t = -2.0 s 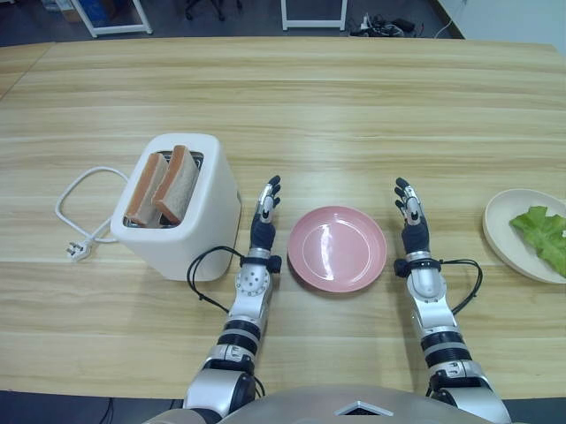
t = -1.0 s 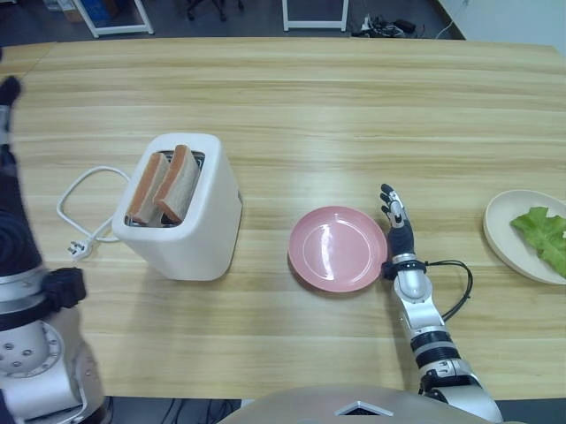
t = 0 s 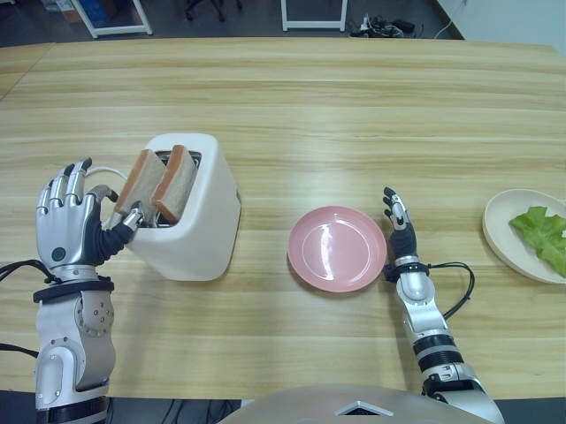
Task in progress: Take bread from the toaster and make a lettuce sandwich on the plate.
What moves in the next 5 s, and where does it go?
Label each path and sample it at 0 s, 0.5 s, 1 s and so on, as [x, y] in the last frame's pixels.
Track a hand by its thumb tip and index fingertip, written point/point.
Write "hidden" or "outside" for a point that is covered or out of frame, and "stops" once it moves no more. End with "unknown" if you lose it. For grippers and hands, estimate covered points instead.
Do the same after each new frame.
bread slice: [145, 191] [126, 163] [179, 179] [311, 224] [324, 236] [338, 247] stops
green lettuce leaf: [546, 237] [546, 237] [546, 237] [546, 237] [546, 237] [546, 237] [546, 237] [548, 235] [548, 217] [407, 168] [349, 191]
left robot hand: [138, 206]/[116, 197] [113, 175]/[87, 165] [146, 159]/[122, 149] [276, 192]/[264, 176] [290, 202]/[270, 162] [304, 213]/[276, 149] [275, 210]/[270, 177] [268, 209]/[269, 186] [269, 212]/[270, 188] [274, 214]/[273, 190] [280, 216]/[278, 191]
right robot hand: [396, 207]/[386, 189] [395, 209]/[386, 193] [396, 207]/[387, 192] [401, 202]/[392, 187] [408, 198]/[401, 178] [415, 194]/[410, 170] [500, 198]/[535, 178] [534, 241]/[559, 226] [546, 232]/[558, 218] [422, 178]/[428, 159] [367, 199]/[371, 180]

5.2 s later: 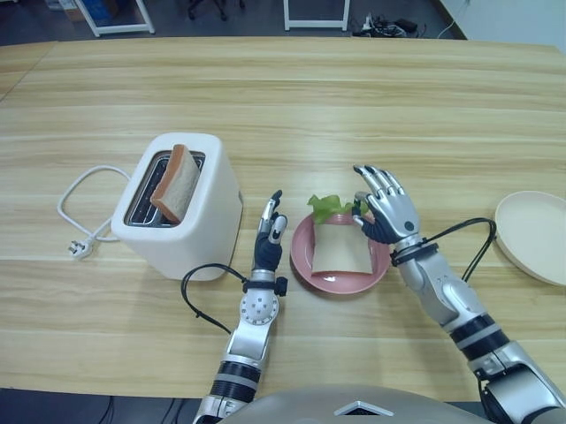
bread slice: [178, 188] [178, 188] [178, 188] [178, 188] [178, 188] [151, 140] [195, 141] [356, 234] [345, 222] [345, 232] [341, 234]
green lettuce leaf: [338, 208] [344, 226] [341, 240] stops
left robot hand: [283, 217]/[279, 192] [285, 220]/[281, 196] [289, 227]/[271, 168] [206, 188]/[117, 86] [187, 193]/[123, 144] [149, 167]/[107, 145] [181, 161]/[152, 150] [341, 210]/[329, 195] [330, 198]/[318, 186] [334, 209]/[321, 198] [331, 213]/[319, 201]
right robot hand: [356, 216]/[358, 197] [350, 247]/[356, 222] [376, 232]/[385, 191] [449, 174]/[443, 142] [455, 177]/[441, 157] [454, 180]/[442, 159] [454, 183]/[442, 164] [455, 186]/[439, 177] [452, 189]/[436, 180] [414, 209]/[414, 178] [348, 287]/[343, 233]

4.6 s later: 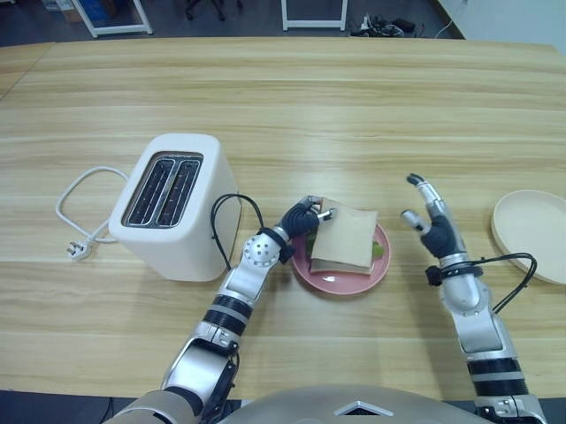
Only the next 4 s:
bread slice: [341, 249] [338, 248] [333, 246] [344, 251] [344, 251] [334, 238] [327, 187] stops
bread slice: [345, 235] [340, 233] [334, 234] [348, 237] [348, 237] [339, 227] [332, 178] stops
green lettuce leaf: [341, 240] [338, 240] [333, 238] [343, 240] [343, 240] [333, 228] [327, 180] stops
pink plate: [341, 251] [338, 250] [333, 247] [342, 252] [342, 252] [333, 238] [326, 189] stops
left robot hand: [336, 212]/[323, 201] [330, 213]/[317, 201] [316, 201]/[291, 169] [284, 208]/[275, 172] [264, 273]/[264, 258] [299, 288]/[300, 269] [319, 240]/[318, 221] [276, 213]/[287, 185] [250, 196]/[269, 164]
right robot hand: [404, 214]/[409, 178] [333, 305]/[327, 247] [326, 293]/[323, 244] [345, 289]/[342, 231] [422, 277]/[423, 259] [359, 295]/[359, 277] [358, 232]/[360, 216] [407, 206]/[399, 187] [436, 190]/[422, 170]

